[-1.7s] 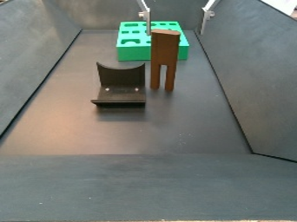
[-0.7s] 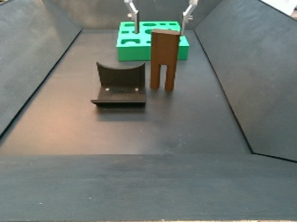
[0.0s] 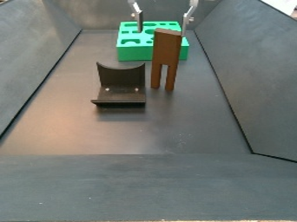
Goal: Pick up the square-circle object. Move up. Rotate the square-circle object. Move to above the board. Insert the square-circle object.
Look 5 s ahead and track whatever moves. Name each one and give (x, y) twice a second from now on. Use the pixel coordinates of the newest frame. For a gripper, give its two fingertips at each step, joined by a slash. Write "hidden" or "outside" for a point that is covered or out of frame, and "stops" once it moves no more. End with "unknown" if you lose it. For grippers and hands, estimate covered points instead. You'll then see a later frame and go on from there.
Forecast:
brown two-pronged square-circle object: (166, 57) (165, 57) (165, 57) (164, 57) (164, 57) (165, 59) (167, 52) (170, 43) (173, 35) (184, 26) (191, 21)
gripper: (143, 32)/(180, 35) (143, 29)/(180, 34) (148, 34)/(182, 40) (150, 42)/(182, 48) (150, 47)/(182, 53) (158, 48)/(172, 51) (160, 48)/(175, 51) (160, 45)/(174, 48) (165, 24)/(181, 26) outside outside/(202, 1)

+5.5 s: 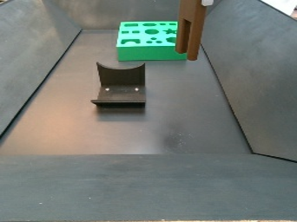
brown two-pronged square-circle object: (191, 22) (191, 23) (191, 24) (191, 24) (191, 23) (192, 21) (191, 21) (190, 35) (188, 48) (187, 58) (186, 61)
gripper: outside/(200, 2) outside/(198, 3) outside/(194, 3) outside/(191, 2) outside/(188, 2) outside/(186, 1) outside/(184, 0) (204, 4)/(185, 4) (198, 33)/(181, 33) (194, 53)/(178, 54) (193, 54)/(178, 54)

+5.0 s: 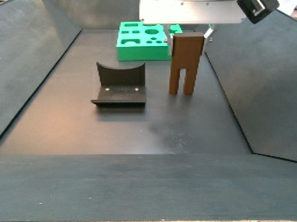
gripper: (193, 54)/(178, 54) (203, 53)/(168, 54) (208, 29)/(169, 28) (210, 20)/(173, 22) (206, 19)/(176, 25) (200, 17)/(182, 28) (194, 16)/(189, 29) (187, 16)/(197, 30) (181, 16)/(204, 29) (176, 17)/(209, 28) (173, 19)/(212, 26)

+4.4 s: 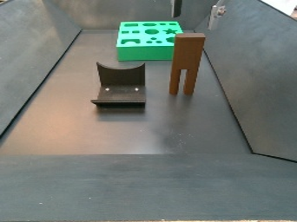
brown two-pronged square-circle object: (187, 62) (187, 62) (187, 62) (187, 62) (187, 61) (189, 56) (192, 37) (195, 18) hidden hidden hidden
gripper: (177, 17)/(208, 28) (173, 18)/(212, 26) (172, 21)/(212, 24) (172, 26)/(212, 27) (170, 50)/(206, 50) (182, 50)/(198, 50) (192, 23)/(209, 23) outside outside outside outside

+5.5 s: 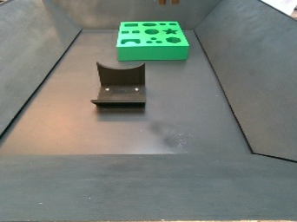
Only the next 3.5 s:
brown two-pronged square-circle object: (169, 1) (166, 6) (169, 6) (169, 9) stops
gripper: outside outside outside outside outside outside outside (164, 6)/(174, 6)

